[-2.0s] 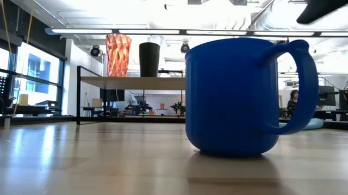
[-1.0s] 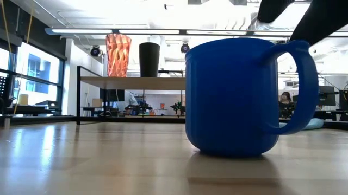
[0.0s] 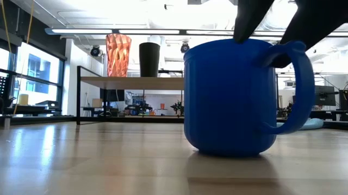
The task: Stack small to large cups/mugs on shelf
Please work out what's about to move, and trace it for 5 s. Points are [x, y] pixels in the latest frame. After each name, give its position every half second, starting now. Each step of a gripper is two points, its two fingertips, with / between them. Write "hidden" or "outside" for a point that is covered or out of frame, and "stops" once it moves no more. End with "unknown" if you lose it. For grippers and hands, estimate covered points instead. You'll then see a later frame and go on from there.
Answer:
blue mug: [239, 97] [238, 98] [237, 99] [232, 99] [213, 101] [193, 81] [173, 56] [180, 39] [191, 43] [189, 45] [184, 56]
robot's right gripper: [246, 48]/[276, 67] [249, 59]/[278, 76] [251, 69]/[279, 82] [262, 76]/[265, 77] [241, 78]/[241, 78] [199, 69]/[199, 70] [180, 45]/[180, 45] [189, 28]/[189, 28] [195, 35]/[195, 35] [192, 39]/[192, 39] [187, 51]/[187, 51]

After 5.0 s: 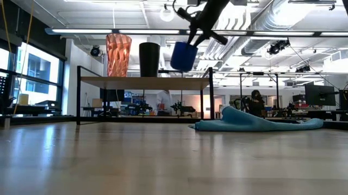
blue mug: [184, 56] [183, 60] [182, 63] [179, 66] [178, 66] [180, 66] [183, 65] [181, 64] [180, 66] [178, 66] [176, 66]
robot's right gripper: [187, 51]/[187, 51] [187, 58]/[187, 58] [186, 58]/[186, 58] [183, 62]/[183, 62] [182, 61]/[182, 61] [184, 61]/[184, 61] [187, 59]/[187, 59] [183, 57]/[187, 59] [182, 55]/[185, 57] [178, 56]/[181, 58] [177, 58]/[180, 59]

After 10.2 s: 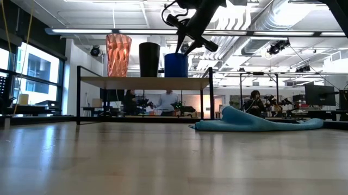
robot's right gripper: [176, 56]/[180, 59] [174, 55]/[184, 61] [175, 56]/[184, 61] [174, 59]/[184, 64] [176, 60]/[185, 65] [177, 61]/[186, 66] [177, 61]/[186, 66] [177, 61]/[187, 66] [175, 59]/[184, 64] [172, 57]/[182, 63] [172, 57]/[182, 63]

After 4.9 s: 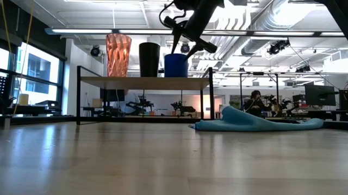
blue mug: [176, 67] [176, 67] [178, 67] [180, 67] [180, 63] [181, 58] [184, 58] [183, 62] stops
robot's right gripper: [171, 57]/[181, 62] [174, 58]/[180, 62] [175, 59]/[179, 61] [176, 59]/[178, 60] [177, 59]/[179, 61] [180, 47]/[182, 49] [185, 46]/[188, 48] [185, 52]/[188, 53] [185, 52]/[187, 54] stops

